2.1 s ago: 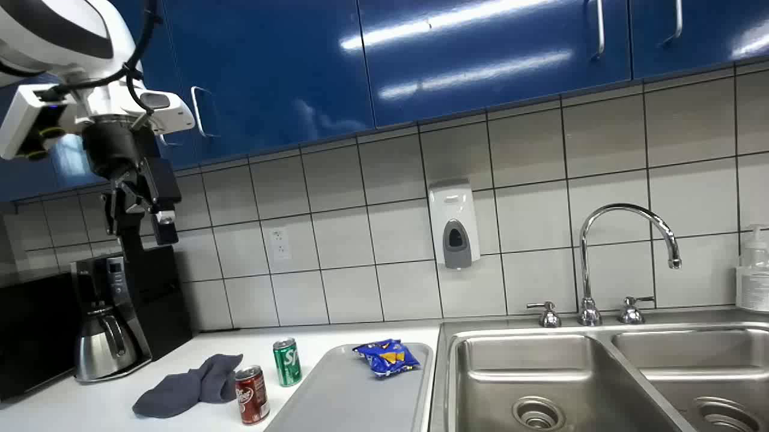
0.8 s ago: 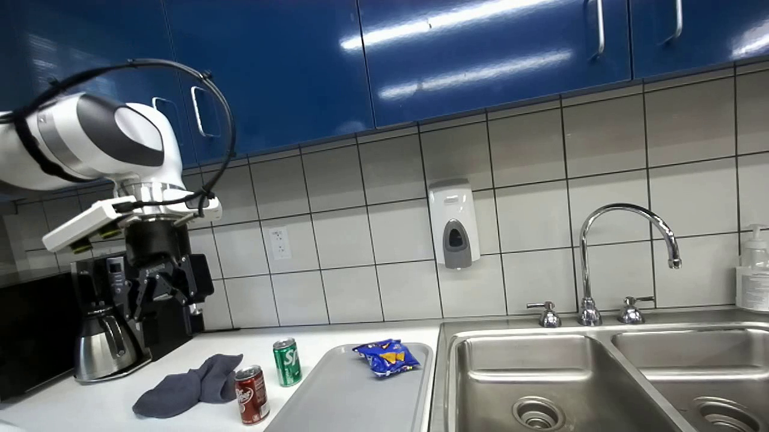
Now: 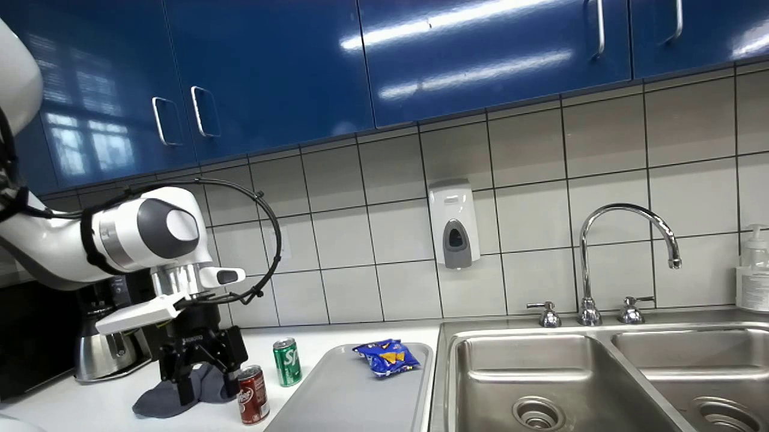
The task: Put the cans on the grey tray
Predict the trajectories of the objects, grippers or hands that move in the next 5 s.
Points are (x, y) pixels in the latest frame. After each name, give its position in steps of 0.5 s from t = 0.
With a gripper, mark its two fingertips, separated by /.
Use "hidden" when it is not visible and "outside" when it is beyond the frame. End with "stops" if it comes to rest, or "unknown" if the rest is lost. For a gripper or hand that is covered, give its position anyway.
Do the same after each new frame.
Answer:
red Dr Pepper can: (251, 395) (251, 395) (251, 395) (251, 395) (248, 395) (246, 385) (246, 368) (260, 363) (274, 370) (284, 385) (292, 399)
gripper: (234, 394)/(190, 403) (252, 401)/(210, 407) (259, 385)/(221, 389) (264, 382)/(228, 385) (261, 385)/(233, 388) (262, 385)/(238, 387) (259, 362)/(236, 365) (273, 347)/(250, 349) (287, 363)/(263, 366) (300, 376)/(275, 381) (307, 387)/(282, 391)

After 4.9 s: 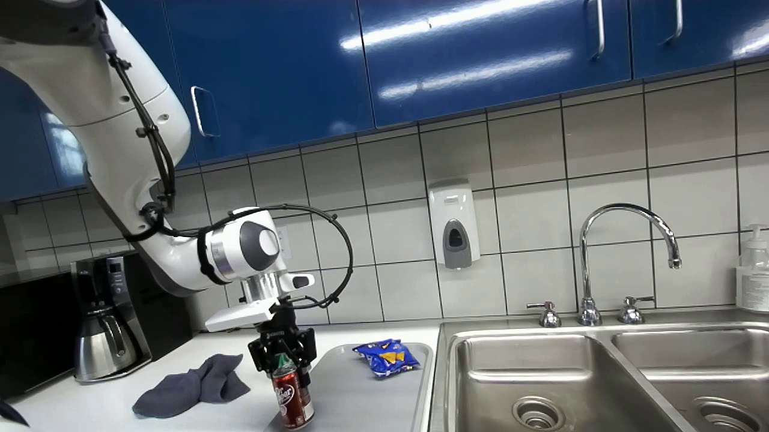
gripper: (306, 385)/(281, 389) (309, 392)/(284, 395) (310, 396)/(285, 399) (316, 393)/(282, 397) (317, 356)/(279, 361) (316, 334)/(279, 341) (305, 336)/(270, 343) (300, 333)/(267, 339) (299, 340)/(268, 345) (302, 345)/(271, 350) (304, 356)/(273, 361)

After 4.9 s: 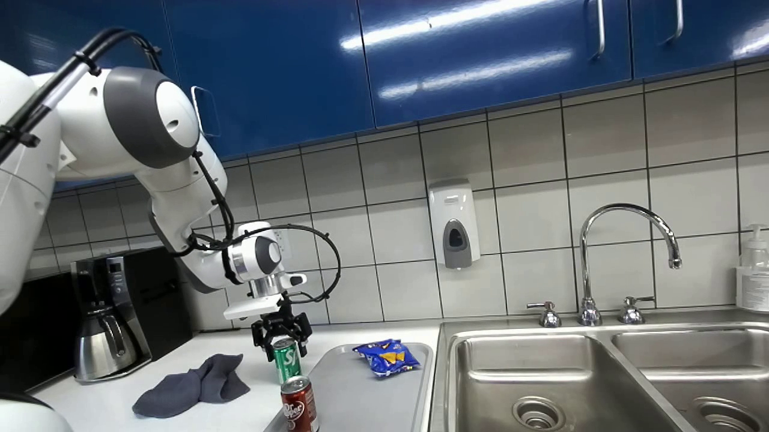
green Sprite can: (287, 362) (287, 362) (290, 361) (283, 329) (294, 316) (316, 335) (326, 355) (330, 362) (334, 370) stops
gripper: (304, 355)/(274, 360) (303, 361)/(276, 366) (299, 361)/(279, 364) (291, 327)/(270, 329) (304, 315)/(284, 318) (329, 337)/(308, 341) (337, 358)/(315, 362) (341, 370)/(319, 374) (344, 370)/(323, 373) (346, 372)/(324, 376) (350, 367)/(319, 372)

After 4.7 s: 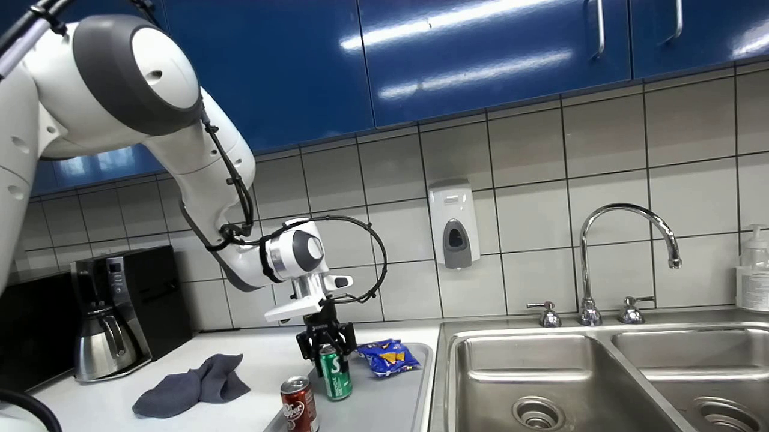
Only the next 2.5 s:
gripper: (346, 373)/(324, 377) (350, 361)/(317, 368) (350, 332)/(316, 339) (345, 320)/(310, 327) (330, 322)/(292, 328) (306, 326)/(264, 334)

